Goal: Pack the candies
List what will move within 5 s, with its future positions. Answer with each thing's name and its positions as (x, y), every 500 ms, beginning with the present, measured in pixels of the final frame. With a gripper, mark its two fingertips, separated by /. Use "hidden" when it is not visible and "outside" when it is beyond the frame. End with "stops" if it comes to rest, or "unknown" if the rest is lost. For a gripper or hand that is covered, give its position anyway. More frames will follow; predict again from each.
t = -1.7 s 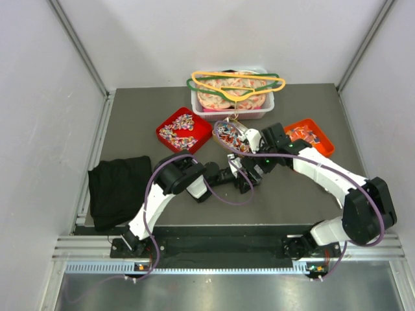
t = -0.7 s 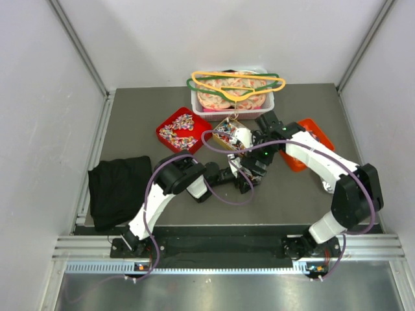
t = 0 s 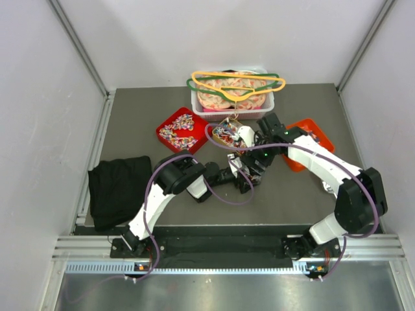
robot's right gripper: (252, 173)/(260, 158) (248, 170)/(261, 158) (250, 175)/(262, 159) (257, 172)/(263, 151) (254, 174)/(256, 153) (259, 165)/(264, 144) (259, 161)/(265, 140) (255, 165)/(259, 143) (253, 174)/(255, 153) (252, 173)/(254, 153) (251, 171)/(255, 157)

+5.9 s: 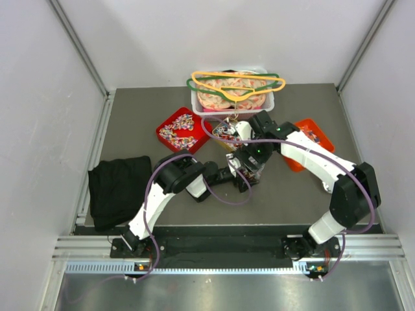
robot's right gripper: (249, 170)/(261, 154) (247, 173)/(254, 154) (248, 172)/(256, 152) (250, 172)/(258, 154) (249, 170)/(261, 157) (245, 165)/(261, 156) (244, 162)/(262, 150) (243, 164)/(258, 150) (250, 166)/(259, 148) (256, 167)/(259, 147) (258, 172)/(260, 152)

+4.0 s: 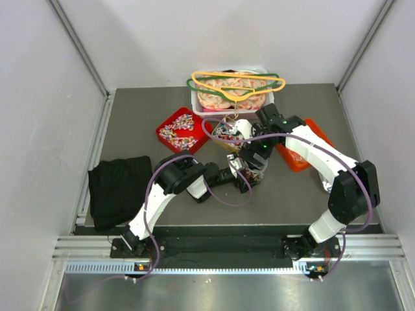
robot's right gripper: (251, 167)/(259, 149) (256, 167)/(259, 147) (258, 172)/(260, 152) (256, 170)/(259, 150) (255, 171)/(258, 152) (254, 173)/(257, 154) (252, 172)/(258, 156) (249, 170)/(263, 158) (246, 169)/(262, 159) (245, 168)/(262, 156) (245, 166)/(256, 150)

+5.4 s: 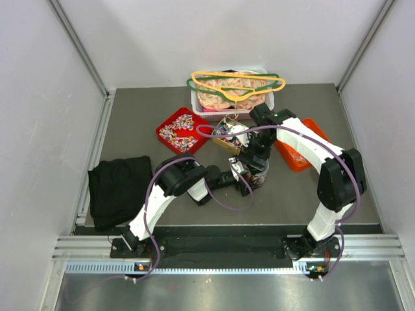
round silver jar lid: (258, 165) (258, 166) (257, 166) (257, 167) (256, 167) (258, 168) (259, 169) (260, 169) (260, 169) (259, 170) (254, 174)
robot's left gripper: (254, 167)/(261, 185) (254, 167)/(261, 185) (254, 167)/(261, 185) (254, 167)/(261, 185) (253, 167)/(261, 185) (255, 168)/(262, 187) (254, 168)/(262, 187) (254, 168)/(262, 187) (251, 169)/(258, 188) (238, 169)/(247, 188) (211, 138)/(222, 153)
robot's right gripper: (253, 173)/(258, 155) (257, 174)/(260, 157) (253, 173)/(262, 159) (249, 170)/(264, 161) (246, 170)/(264, 159) (249, 169)/(264, 156) (253, 173)/(269, 160) (255, 169)/(271, 158) (255, 168)/(271, 156) (254, 166)/(269, 157) (252, 177)/(264, 170)

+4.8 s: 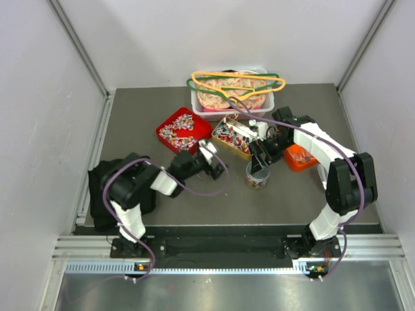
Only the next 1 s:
clear jar of candies: (257, 177) (246, 185) (243, 187)
round silver jar lid: (258, 171) (246, 180) (243, 182)
robot's left gripper: (217, 149)/(229, 165) (205, 131)/(215, 146) (170, 108)/(184, 119)
robot's right gripper: (252, 173)/(265, 166) (243, 187)/(253, 178) (266, 144)/(284, 133)

